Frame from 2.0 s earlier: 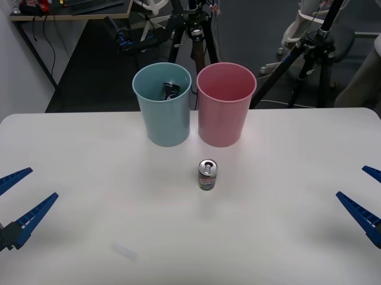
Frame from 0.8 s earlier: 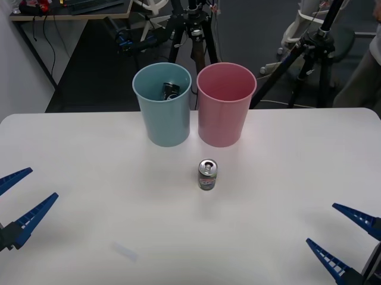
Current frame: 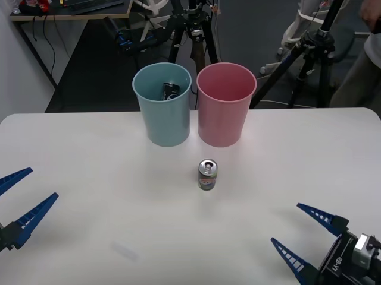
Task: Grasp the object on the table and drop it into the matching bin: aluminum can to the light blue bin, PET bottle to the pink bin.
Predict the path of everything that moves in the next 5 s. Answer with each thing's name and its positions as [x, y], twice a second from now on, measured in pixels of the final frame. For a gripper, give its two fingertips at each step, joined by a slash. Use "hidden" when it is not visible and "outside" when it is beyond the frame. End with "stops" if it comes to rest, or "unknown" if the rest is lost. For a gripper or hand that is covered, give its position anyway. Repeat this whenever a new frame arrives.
robot's right gripper: [273, 237]/[297, 206] [250, 217]/[275, 190] [228, 204]/[254, 180] [214, 198]/[241, 176] [205, 189]/[233, 169] [201, 184]/[230, 164] [197, 183]/[225, 164] [191, 177]/[218, 159] [190, 177]/[216, 158] [189, 175]/[215, 157] [199, 168]/[205, 164]

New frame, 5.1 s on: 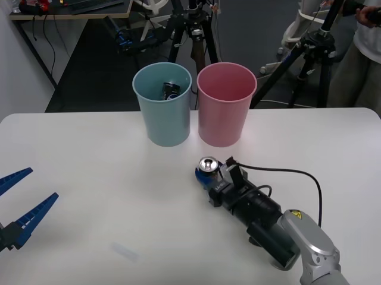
aluminum can: [208, 173] [209, 171] [218, 160] [240, 144] [240, 107] [201, 79] [176, 63] [165, 55] [162, 53] [160, 93] [160, 102]
robot's right gripper: [200, 167]/[204, 165] [202, 163]/[204, 162] [210, 152]/[212, 150] [233, 133]/[235, 131] [231, 96]/[233, 94] [190, 66]/[193, 65] [166, 50]/[169, 49] [157, 43]/[159, 42] [153, 43]/[159, 41] [136, 46]/[170, 36] [135, 46]/[170, 35]

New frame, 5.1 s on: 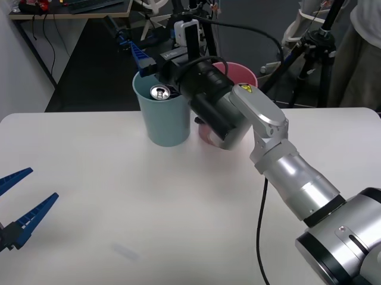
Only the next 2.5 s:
robot's right gripper: [134, 45]/[170, 34] [154, 64]/[189, 47] [202, 113]/[233, 88] [265, 161]/[293, 133] [310, 194]/[336, 165] [322, 212]/[346, 179]

